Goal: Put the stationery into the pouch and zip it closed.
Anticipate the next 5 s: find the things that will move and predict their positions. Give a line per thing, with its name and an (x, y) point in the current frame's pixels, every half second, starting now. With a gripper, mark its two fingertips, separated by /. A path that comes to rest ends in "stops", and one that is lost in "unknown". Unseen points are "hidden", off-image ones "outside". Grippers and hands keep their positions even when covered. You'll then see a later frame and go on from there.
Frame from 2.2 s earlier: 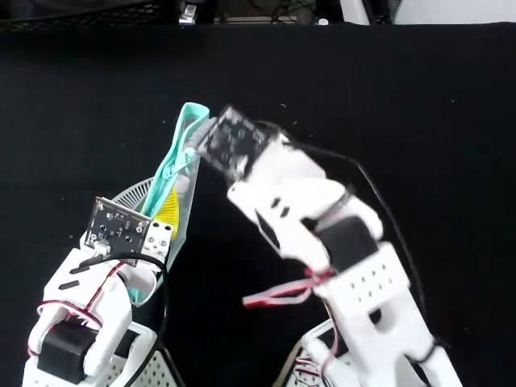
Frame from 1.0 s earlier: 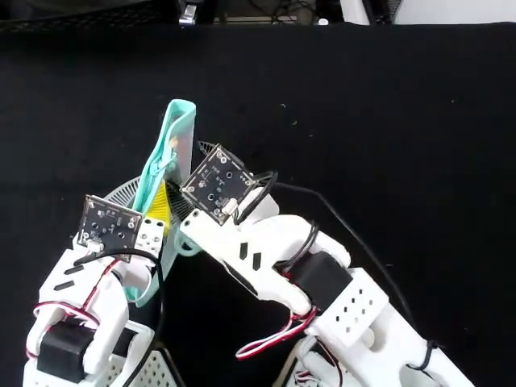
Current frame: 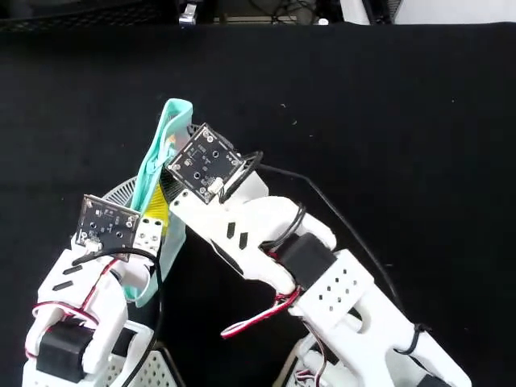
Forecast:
clear zipper pouch with teal trim: (160, 199) (163, 199) (166, 198) (169, 197) (169, 196) (169, 194) (170, 193) (173, 191) (176, 189) stops
left gripper: (160, 181)/(149, 175) (164, 182)/(153, 175) (168, 183)/(158, 175) (172, 184)/(161, 175) (171, 182)/(162, 174) (171, 181)/(163, 174) (172, 180)/(164, 173) stops
right gripper: (160, 168)/(181, 127) (174, 157)/(190, 121) (188, 145)/(199, 114) (199, 134)/(206, 109) (196, 124)/(203, 107) (194, 115)/(200, 106) (200, 107)/(206, 101) (212, 99)/(218, 94) (223, 92)/(229, 87) (228, 89)/(234, 84) (229, 90)/(235, 81)

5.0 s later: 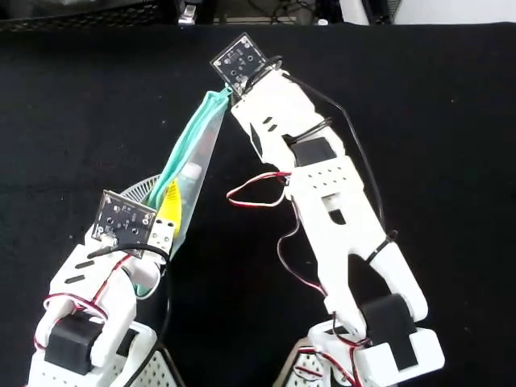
clear zipper pouch with teal trim: (177, 189) (178, 190) (149, 189) (120, 188) (103, 191) (137, 210) (171, 230) (198, 245) stops
left gripper: (175, 179)/(167, 174) (173, 181)/(164, 177) (145, 178)/(137, 174) (118, 175)/(110, 171) (104, 173)/(93, 168) (144, 174)/(119, 165) (185, 176)/(144, 163) (210, 183)/(161, 167) (177, 208)/(143, 198) (144, 234)/(125, 228) (135, 246)/(117, 241)
right gripper: (229, 90)/(235, 81) (244, 106)/(255, 90) (264, 133)/(274, 123) (283, 160)/(293, 155) (300, 182)/(309, 182) (302, 185)/(311, 185) (304, 189)/(312, 189) (305, 195)/(313, 195) (300, 213)/(309, 212) (294, 231)/(305, 229) (299, 254)/(309, 251)

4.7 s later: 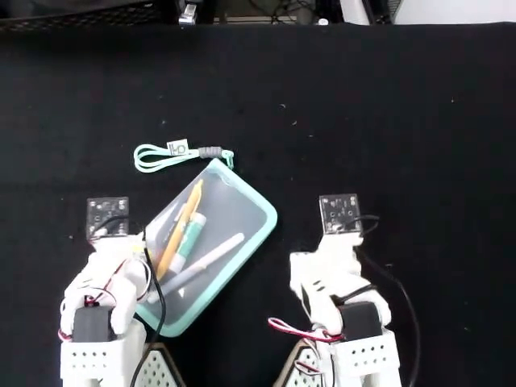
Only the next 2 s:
right gripper: (298, 247)/(307, 244) (301, 259)/(310, 256) stops

